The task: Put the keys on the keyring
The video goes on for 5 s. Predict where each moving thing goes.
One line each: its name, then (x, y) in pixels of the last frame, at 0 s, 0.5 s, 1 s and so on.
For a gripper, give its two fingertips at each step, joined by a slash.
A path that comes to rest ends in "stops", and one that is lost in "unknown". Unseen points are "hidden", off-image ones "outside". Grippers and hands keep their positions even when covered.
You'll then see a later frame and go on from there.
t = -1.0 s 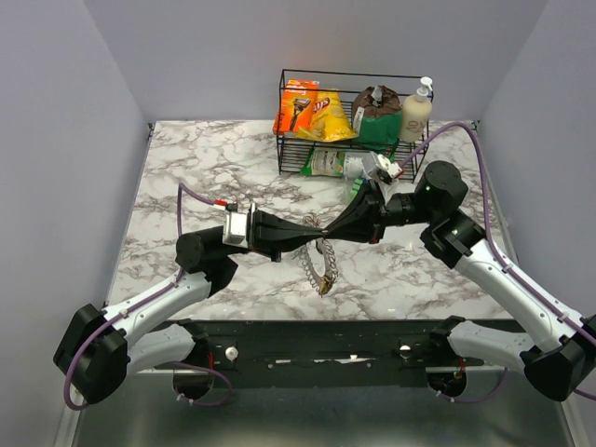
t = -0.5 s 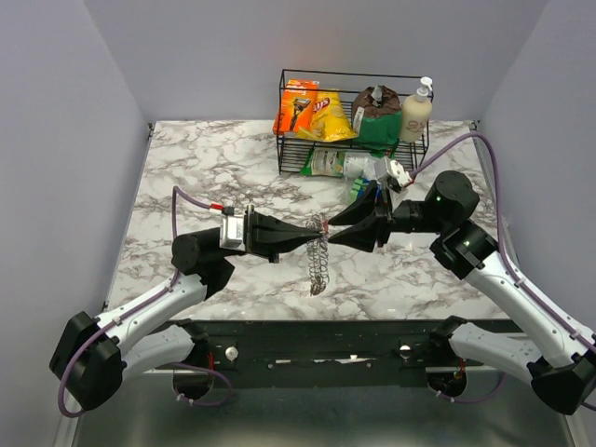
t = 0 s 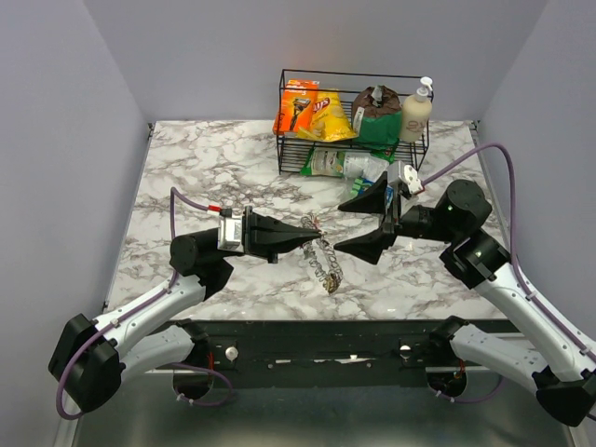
large metal keyring with tagged keys: (321, 253) (319, 254) (319, 254) (316, 255) (313, 255) (311, 255) (317, 251) (324, 236) (318, 212) (320, 226) (323, 241)
robot's left gripper: (321, 232)/(321, 232) (321, 233)/(321, 233) (322, 232)/(322, 232) (319, 234)/(319, 234) (314, 235)/(314, 235) (312, 231)/(312, 231) (318, 229)/(318, 229) (323, 209)/(323, 209) (316, 189)/(316, 189) (309, 217)/(309, 217) (309, 244)/(309, 244)
robot's right gripper: (334, 243)/(338, 208) (334, 243)/(338, 206) (333, 241)/(339, 206) (331, 242)/(341, 211) (333, 234)/(348, 211) (347, 219)/(365, 204) (349, 215)/(367, 202) (352, 211)/(371, 199) (355, 211)/(374, 198) (354, 216)/(372, 203) (354, 219)/(371, 206)

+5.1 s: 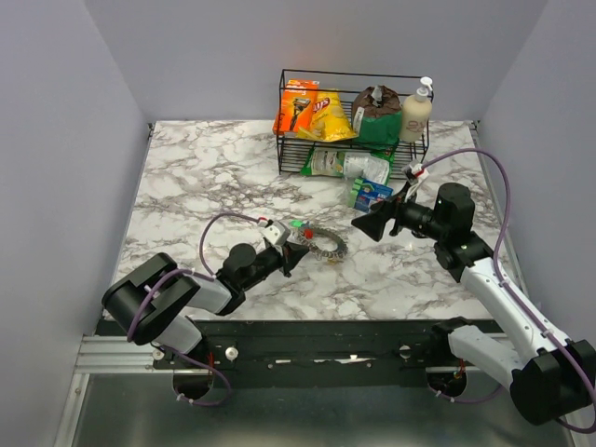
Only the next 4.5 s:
robot's left gripper: (309, 247)/(309, 247) (313, 264)/(315, 265) (311, 255)/(327, 276) (307, 206)/(330, 234) (302, 193)/(327, 220) (304, 208)/(328, 233) (282, 214)/(308, 229) (233, 226)/(262, 221) (229, 227)/(258, 220) (223, 219)/(253, 213)
robot's right gripper: (353, 219)/(371, 206) (351, 223)/(367, 210) (350, 224)/(366, 211) (350, 225)/(365, 212) (349, 226)/(364, 214) (349, 226)/(363, 214) (356, 219)/(377, 212) (376, 212)/(404, 214) (394, 207)/(424, 212) (396, 208)/(426, 214)

